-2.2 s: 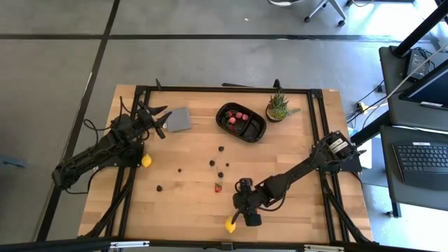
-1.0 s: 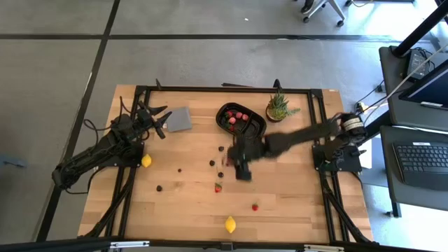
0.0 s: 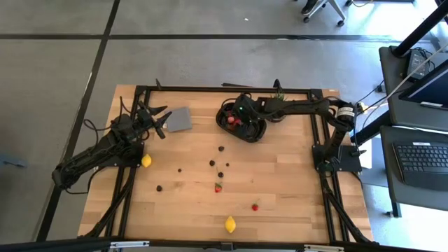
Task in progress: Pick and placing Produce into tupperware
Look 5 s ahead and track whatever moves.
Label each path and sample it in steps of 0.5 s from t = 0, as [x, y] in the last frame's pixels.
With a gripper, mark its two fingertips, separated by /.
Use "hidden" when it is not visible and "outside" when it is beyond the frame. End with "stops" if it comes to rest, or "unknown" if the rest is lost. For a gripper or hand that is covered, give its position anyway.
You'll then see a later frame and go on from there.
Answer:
red strawberry with green top: [218, 188] [218, 188] [218, 188] hidden hidden hidden hidden [230, 116] stops
robot's right gripper: [234, 127]/[238, 117] [225, 153]/[223, 138] [222, 192]/[215, 178] [222, 198]/[216, 184] [220, 196]/[216, 187] [217, 177]/[215, 170] [228, 121]/[231, 115] [233, 120]/[237, 114] [234, 128]/[240, 117] [247, 175]/[246, 160] [255, 204]/[254, 190]

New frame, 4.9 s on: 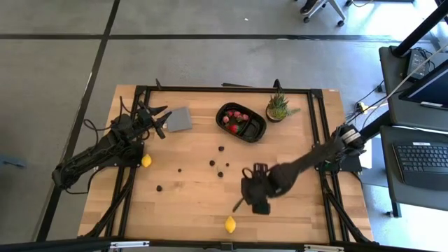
robot's right gripper: [254, 199]/[254, 185] [256, 211]/[253, 198] [254, 215]/[251, 201] [256, 215]/[252, 202] [256, 213]/[254, 205] [256, 206]/[255, 202] [247, 156]/[247, 156] [277, 142]/[277, 142] [287, 158]/[294, 152] [277, 166]/[286, 158] [277, 166]/[283, 161]

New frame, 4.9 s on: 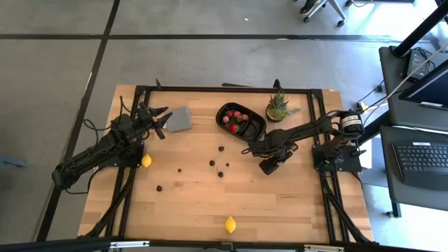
robot's right gripper: [277, 166]/[284, 160] [279, 164]/[281, 162] [281, 162]/[281, 162] [278, 146]/[278, 146] [262, 126]/[263, 125] [267, 123]/[268, 121] [279, 122]/[280, 122] [275, 136]/[275, 135] [272, 133]/[273, 132] stops

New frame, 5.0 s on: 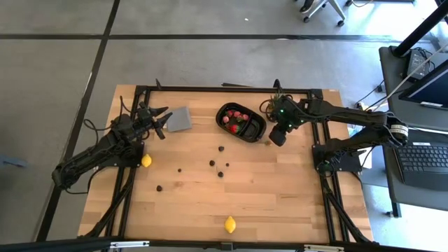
small red strawberry: [267, 143] [267, 143] [267, 143] hidden hidden hidden hidden hidden hidden hidden [232, 120]
robot's right gripper: [270, 135]/[273, 129] [266, 139]/[267, 133] [267, 144]/[267, 137] [265, 145]/[266, 138] [264, 146]/[265, 139] [264, 145]/[265, 138] [264, 147]/[265, 141] [264, 144]/[264, 143] [254, 150]/[254, 150] [229, 111]/[229, 111] [230, 118]/[230, 118]

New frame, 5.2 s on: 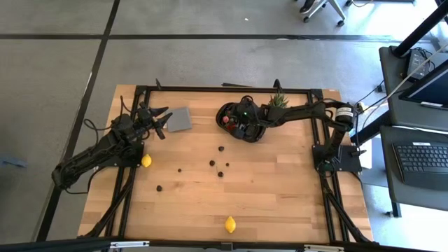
robot's right gripper: [230, 118]/[230, 117] [226, 120]/[229, 111] [222, 145]/[221, 133] [222, 153]/[220, 143] [221, 154]/[219, 146] [220, 152]/[219, 148] [223, 136]/[223, 132] [226, 128]/[227, 124] [229, 120]/[229, 116] [234, 121]/[236, 115] [228, 147]/[227, 138]

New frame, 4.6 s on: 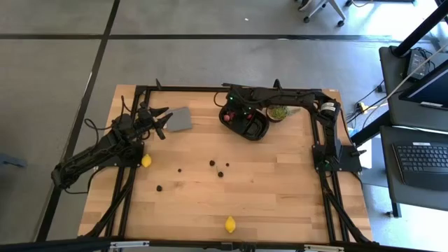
robot's right gripper: [234, 121]/[236, 114] [229, 152]/[227, 142] [228, 164]/[225, 154] [228, 171]/[225, 162] [227, 170]/[226, 164] [226, 167]/[225, 163] [226, 167]/[226, 164] [226, 167]/[226, 165] [229, 151]/[229, 148] [236, 120]/[236, 117] [236, 120]/[237, 115]

